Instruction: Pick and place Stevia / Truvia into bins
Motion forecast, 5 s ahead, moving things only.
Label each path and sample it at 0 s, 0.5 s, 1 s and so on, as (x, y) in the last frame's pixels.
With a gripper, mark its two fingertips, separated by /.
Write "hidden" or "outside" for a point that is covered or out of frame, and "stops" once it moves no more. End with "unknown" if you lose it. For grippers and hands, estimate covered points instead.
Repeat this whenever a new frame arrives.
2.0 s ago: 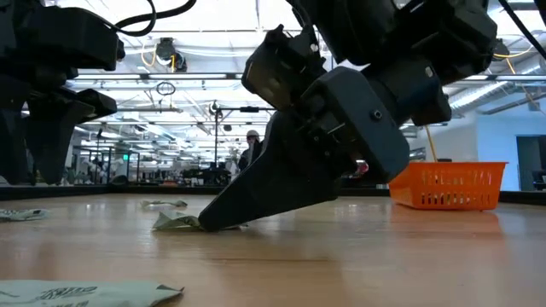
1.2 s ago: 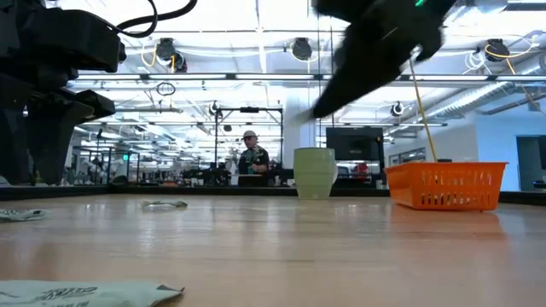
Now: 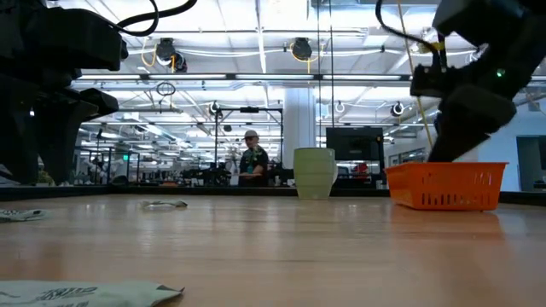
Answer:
pale green sweetener packet: (85, 294) (85, 294) (85, 294) (85, 294) (87, 292) (79, 275) (198, 228) (351, 174) hidden hidden hidden
robot's left gripper: (61, 181)/(29, 182) (63, 180)/(31, 181) (68, 179)/(38, 180) (73, 176)/(44, 175) (72, 176)/(43, 175) (72, 176)/(42, 176) (72, 176)/(42, 176) (78, 175)/(50, 175) (96, 170)/(77, 171) (123, 169)/(115, 169) (166, 165)/(169, 168)
robot's right gripper: (426, 167)/(427, 167) (357, 14)/(353, 31) outside/(266, 22) (116, 107)/(127, 131) (131, 270)/(144, 258) outside (312, 167)/(312, 167) (418, 86)/(418, 86) (431, 162)/(431, 162) (420, 166)/(422, 165) (356, 93)/(361, 97)

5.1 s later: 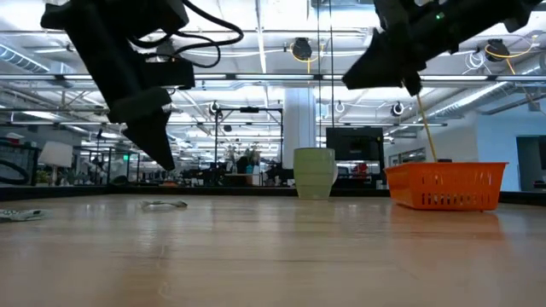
pale green sweetener packet: (165, 204) (167, 203) (175, 187) (211, 109) (224, 89) (239, 80) (255, 94) (289, 114) (368, 95) hidden hidden
robot's left gripper: (169, 167)/(171, 169) (171, 199)/(173, 206) (176, 200)/(176, 200) (216, 96)/(216, 96) (232, 69)/(232, 69) (239, 66)/(239, 66) (248, 65)/(248, 64) (248, 72)/(247, 66) (213, 96)/(211, 90) (203, 94)/(201, 87) (153, 130)/(150, 125)
robot's right gripper: (347, 80)/(351, 85) (333, 89)/(337, 93) (332, 93)/(335, 96) (292, 99)/(292, 100) (248, 81)/(248, 87) (248, 76)/(247, 80) (248, 79)/(248, 80) (283, 113)/(283, 113) (374, 105)/(374, 105) (406, 158)/(407, 158) (377, 131)/(380, 133)

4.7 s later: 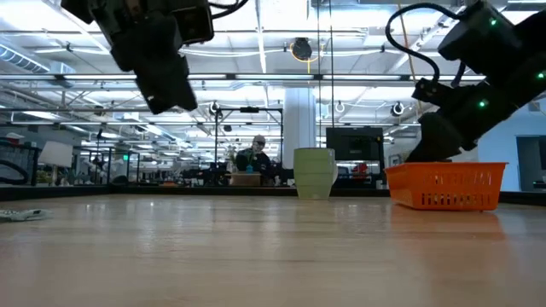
pale green sweetener packet: (20, 215) (20, 215) (20, 215) (20, 215) (35, 206) (104, 148) (217, 48) (240, 23) (254, 16) (259, 20) (250, 42)
robot's left gripper: (194, 104)/(192, 98) (93, 147)/(89, 143) outside outside outside (106, 174)/(105, 174) (205, 42)/(203, 41) (226, 28)/(224, 27) (243, 17)/(242, 16) (248, 22)/(248, 21) (247, 46)/(239, 39)
robot's right gripper: (407, 163)/(409, 162) (360, 68)/(360, 75) (366, 18)/(363, 29) (365, 19)/(361, 29) (365, 18)/(361, 28) (349, 29)/(346, 38) (270, 37)/(263, 46) (264, 8)/(251, 22) (263, 8)/(251, 22) (256, 22)/(254, 24) (255, 38)/(254, 38)

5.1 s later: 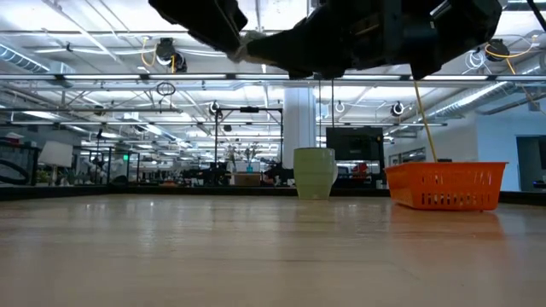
pale green sweetener packet: (248, 47) (319, 109) (388, 151) hidden hidden hidden hidden hidden hidden hidden hidden
robot's left gripper: (246, 53)/(238, 46) (131, 108)/(119, 102) (92, 100)/(73, 92) (75, 96)/(53, 87) (73, 96)/(51, 86) (45, 84)/(14, 73) outside outside outside outside (18, 128)/(17, 128)
robot's right gripper: (253, 49)/(252, 49) (313, 123)/(313, 123) (401, 145)/(401, 145) (408, 159)/(408, 159) (401, 160)/(405, 159) (409, 144)/(412, 147) (344, 25)/(344, 33) outside/(340, 6) outside/(340, 6) outside/(340, 6) outside/(337, 9)

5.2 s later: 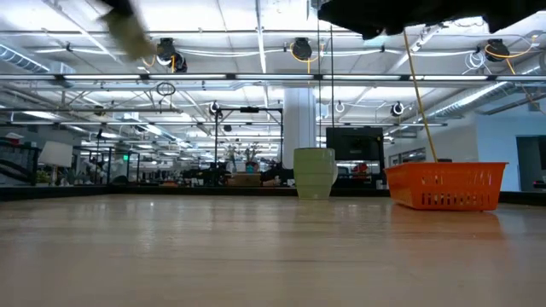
pale green sweetener packet: (128, 33) (226, 12) (262, 18) (280, 26) (288, 49) (317, 106) (375, 89) hidden hidden hidden hidden
robot's left gripper: (123, 25)/(123, 25) outside outside outside (281, 19)/(279, 13) (258, 56)/(256, 52) (199, 102)/(197, 100) (181, 113)/(179, 113) (157, 103)/(154, 103) (81, 62)/(80, 61) (95, 20)/(91, 15)
robot's right gripper: (325, 10)/(323, 15) outside (276, 23)/(274, 27) (276, 27)/(274, 31) (276, 42)/(276, 42) (314, 117)/(314, 117) (379, 95)/(379, 94) (423, 160)/(424, 160) (398, 125)/(401, 125) (389, 35)/(391, 43) (406, 53)/(406, 60)

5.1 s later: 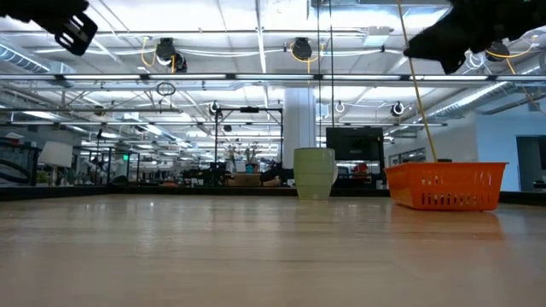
robot's left gripper: (87, 4)/outside outside (101, 40)/(95, 35) (105, 58)/(100, 54) stops
robot's right gripper: (411, 44)/(408, 53) (437, 34)/(433, 42) (438, 38)/(434, 46) (435, 64)/(429, 71) (434, 76)/(428, 82) (433, 72)/(428, 78) stops

